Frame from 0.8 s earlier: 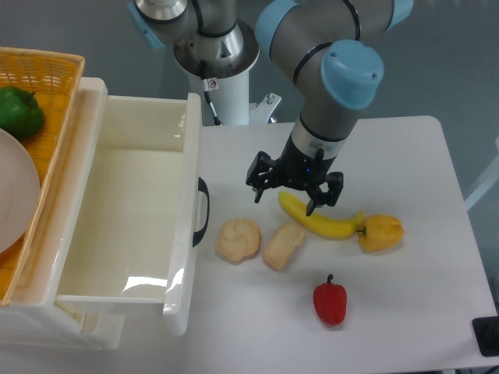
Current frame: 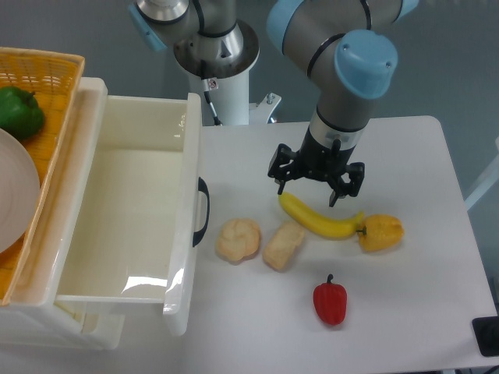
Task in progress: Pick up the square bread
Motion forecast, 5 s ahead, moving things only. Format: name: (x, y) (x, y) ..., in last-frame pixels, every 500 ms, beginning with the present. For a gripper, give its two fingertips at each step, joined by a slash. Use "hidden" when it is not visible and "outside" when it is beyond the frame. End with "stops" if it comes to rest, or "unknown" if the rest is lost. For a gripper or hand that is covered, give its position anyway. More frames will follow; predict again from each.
square bread slice: (284, 245) (284, 245) (284, 245) (284, 245) (284, 245) (284, 245) (284, 245) (282, 247) (285, 251) (295, 251) (306, 229)
gripper: (329, 203)/(281, 191) (326, 198)/(281, 188) (320, 211)/(277, 199) (316, 229)/(277, 210) (309, 242)/(273, 222) (306, 244)/(270, 224) (303, 246)/(267, 227) (298, 247)/(274, 233) (288, 242)/(288, 242) (301, 243)/(301, 243) (308, 224)/(308, 224)

